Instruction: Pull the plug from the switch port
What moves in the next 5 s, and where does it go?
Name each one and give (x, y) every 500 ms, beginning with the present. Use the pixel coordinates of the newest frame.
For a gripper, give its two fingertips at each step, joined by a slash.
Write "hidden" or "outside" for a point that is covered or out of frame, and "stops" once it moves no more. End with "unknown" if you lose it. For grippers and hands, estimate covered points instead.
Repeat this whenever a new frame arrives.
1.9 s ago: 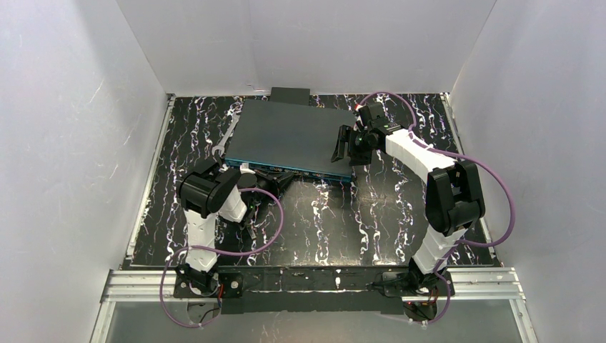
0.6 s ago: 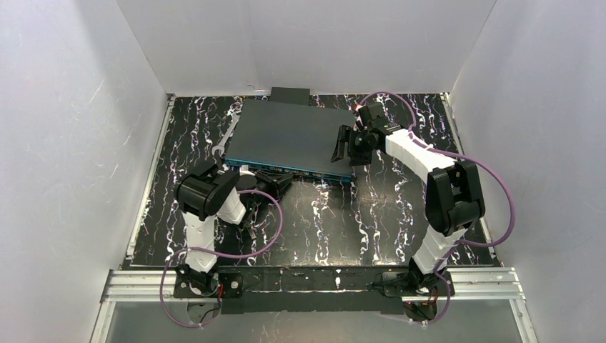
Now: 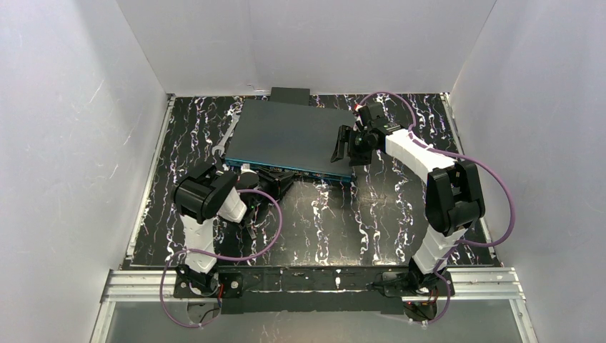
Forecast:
left gripper: (295, 177)/(296, 173) (296, 177)/(297, 173) (295, 178)/(296, 175) (293, 181)/(294, 179) stops

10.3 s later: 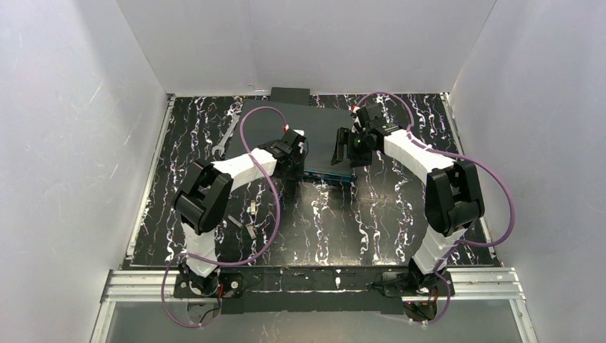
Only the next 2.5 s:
left gripper: (291, 181)/(297, 180) (291, 182)/(297, 181) (291, 182)/(297, 182) (290, 183)/(296, 183) (284, 185)/(290, 184) (277, 186)/(283, 184)

